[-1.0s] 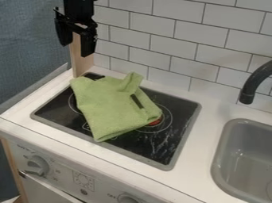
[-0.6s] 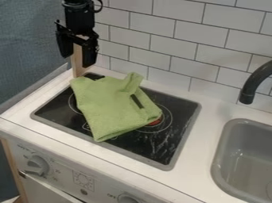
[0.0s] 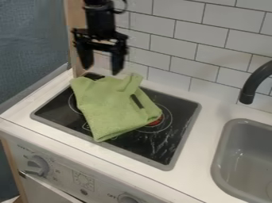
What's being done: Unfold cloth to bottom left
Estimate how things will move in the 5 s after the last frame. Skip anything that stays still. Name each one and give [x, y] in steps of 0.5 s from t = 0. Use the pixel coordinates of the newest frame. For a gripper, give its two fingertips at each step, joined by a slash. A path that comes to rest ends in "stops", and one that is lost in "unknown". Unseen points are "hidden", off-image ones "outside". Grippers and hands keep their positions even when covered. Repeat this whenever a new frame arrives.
green cloth: [114, 106] [114, 106] [114, 106] [114, 106] [114, 106] [115, 104] [116, 104] [113, 102] [103, 101] [94, 102] [91, 104]
black robot gripper: [87, 69]/[116, 75] [124, 82]/[153, 89] [127, 94]/[156, 103] [128, 100]/[151, 107] [130, 106]/[146, 111] [132, 108]/[140, 110] [125, 97]/[132, 99] [88, 83]/[94, 83] [48, 96]/[54, 96] [30, 107]/[40, 107] [22, 115]/[38, 114]

